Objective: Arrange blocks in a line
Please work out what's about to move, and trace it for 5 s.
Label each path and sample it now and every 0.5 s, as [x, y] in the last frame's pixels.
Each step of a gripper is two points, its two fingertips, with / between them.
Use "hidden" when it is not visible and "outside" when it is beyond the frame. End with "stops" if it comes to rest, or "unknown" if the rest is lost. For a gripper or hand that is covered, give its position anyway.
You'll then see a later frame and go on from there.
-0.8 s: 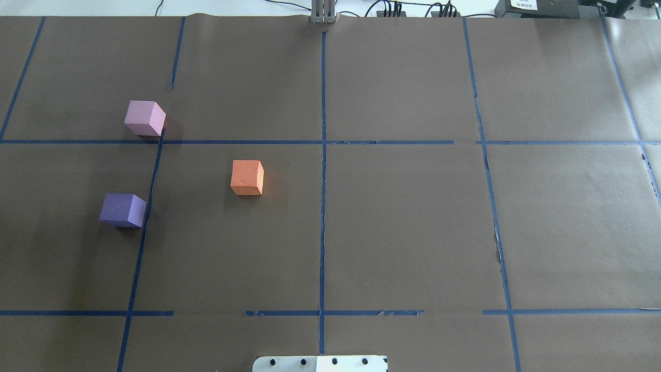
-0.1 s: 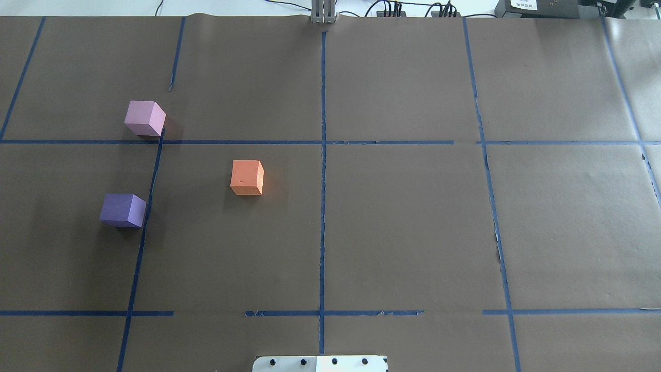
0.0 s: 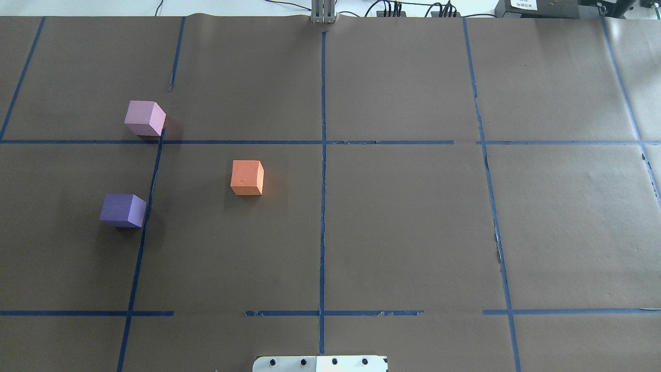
orange block: [247, 178] [247, 178] [247, 178] [247, 178] [247, 178] [247, 178] [238, 171] [182, 167] [127, 165] [130, 167] [133, 169]
robot's left gripper: outside outside/[31, 94] [124, 94]/[159, 100] [196, 127]/[232, 129] [223, 156]/[260, 156] [228, 177]/[264, 178] [229, 180]/[253, 181] [151, 163]/[174, 165] [116, 175]/[137, 178] [119, 171]/[144, 174] [62, 122]/[100, 125]

